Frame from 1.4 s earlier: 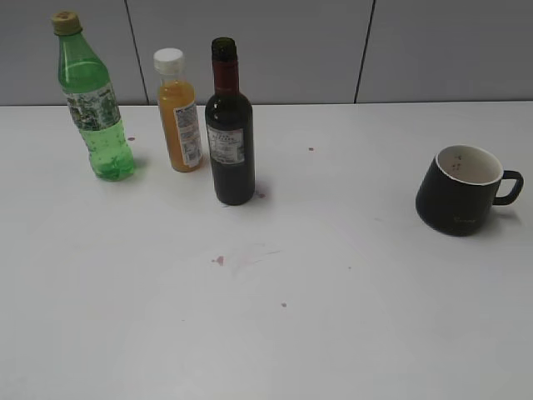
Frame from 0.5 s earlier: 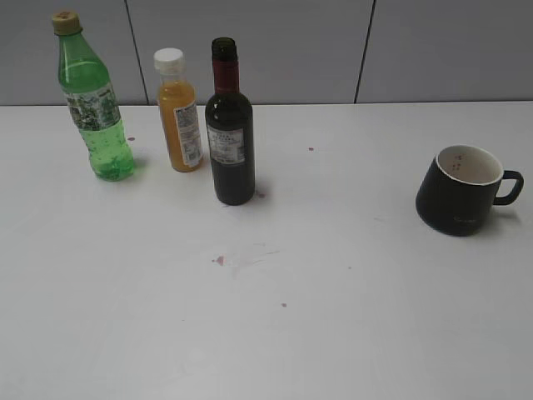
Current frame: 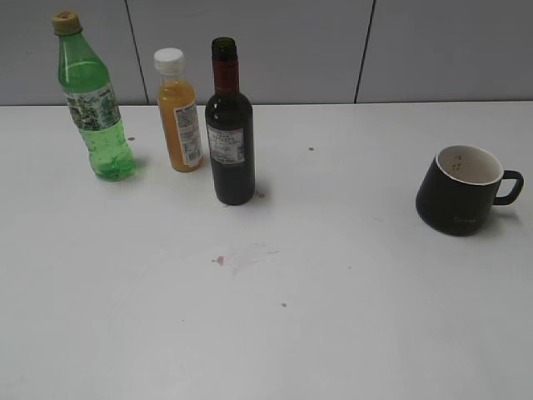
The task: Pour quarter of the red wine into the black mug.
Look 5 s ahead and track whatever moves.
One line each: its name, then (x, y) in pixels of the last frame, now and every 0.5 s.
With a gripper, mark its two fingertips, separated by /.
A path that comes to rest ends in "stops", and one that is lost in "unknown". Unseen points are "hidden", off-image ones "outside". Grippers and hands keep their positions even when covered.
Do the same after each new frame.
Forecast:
robot's right gripper: outside outside outside outside outside outside (531, 194)/outside (528, 197)/outside (509, 196)/outside (511, 191)/outside (510, 186)/outside

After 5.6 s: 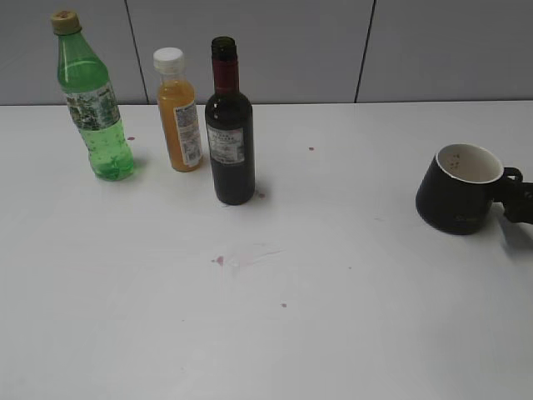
black mug: (464, 189) (466, 191) (468, 193) (458, 193) (398, 184) (323, 198) (289, 223) (287, 229) stops
robot's right gripper: (501, 181)/outside (493, 178)/(527, 174) (501, 175)/(512, 173) (495, 172)/(498, 172) (417, 153)/(419, 152) (319, 154)/(320, 152) (283, 183)/(284, 181) (284, 188)/(286, 185) (303, 193)/(307, 181) (340, 186)/(344, 174) (355, 183)/(359, 171)

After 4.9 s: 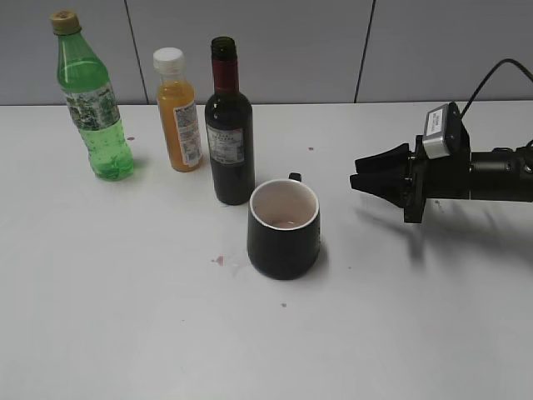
robot's right gripper: (354, 183)/(358, 171) (371, 127)/(380, 120) (426, 93)/(458, 88) (455, 111)/(499, 114) (489, 128)/outside (498, 168)/outside outside outside outside outside outside

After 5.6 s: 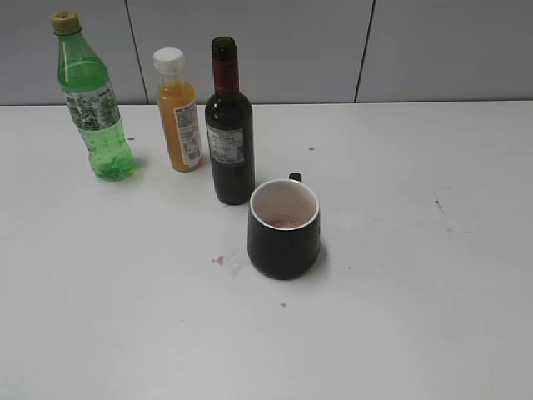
robot's left gripper: outside outside outside outside outside outside/(1, 76) (40, 127)/(87, 146) (99, 135)/(141, 161) (151, 135)/(192, 161) (185, 131)/(223, 156) (204, 128)/(239, 152)

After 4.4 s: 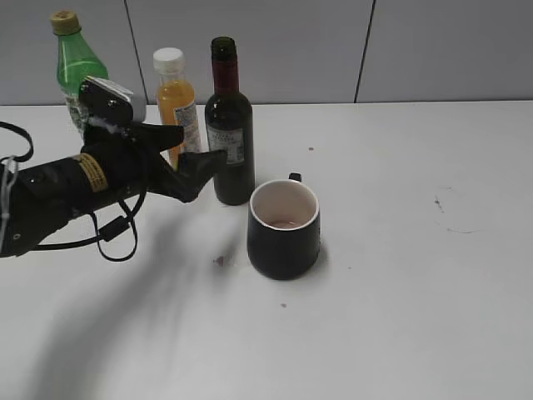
red wine bottle: (230, 127) (230, 126) (231, 126) (233, 124) (236, 122) (235, 122) (222, 124) (180, 117) (139, 123) (144, 149) (138, 156)
robot's left gripper: (181, 131)/(220, 156) (202, 129)/(238, 152) (222, 128)/(256, 151) (236, 122)/(268, 142) (241, 123)/(268, 140) (241, 122)/(268, 139) (229, 120)/(258, 136) (195, 110)/(228, 126) (128, 122)/(170, 135) (138, 157)/(185, 169) (114, 162)/(162, 180)

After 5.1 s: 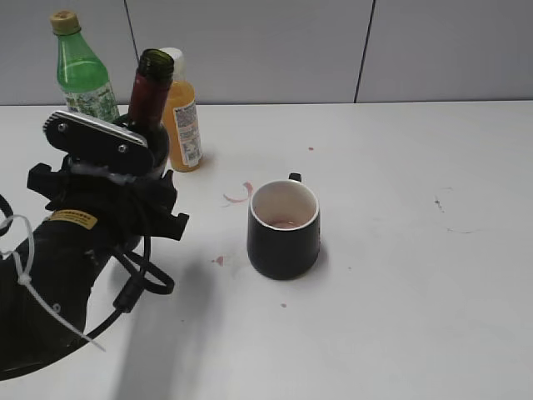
red wine bottle: (137, 157) (165, 156) (169, 155) (164, 156) (162, 156) (163, 157) (165, 158) (171, 158) (182, 155) (188, 151) (184, 147)
robot's left gripper: (113, 160)/(160, 180) (145, 150)/(186, 175) (147, 144)/(178, 180) (144, 139)/(167, 178) (143, 139)/(157, 179) (154, 137)/(161, 178) (156, 128)/(160, 168) (156, 127)/(160, 167) (153, 128)/(168, 168) (170, 134)/(202, 166) (174, 139)/(217, 154)

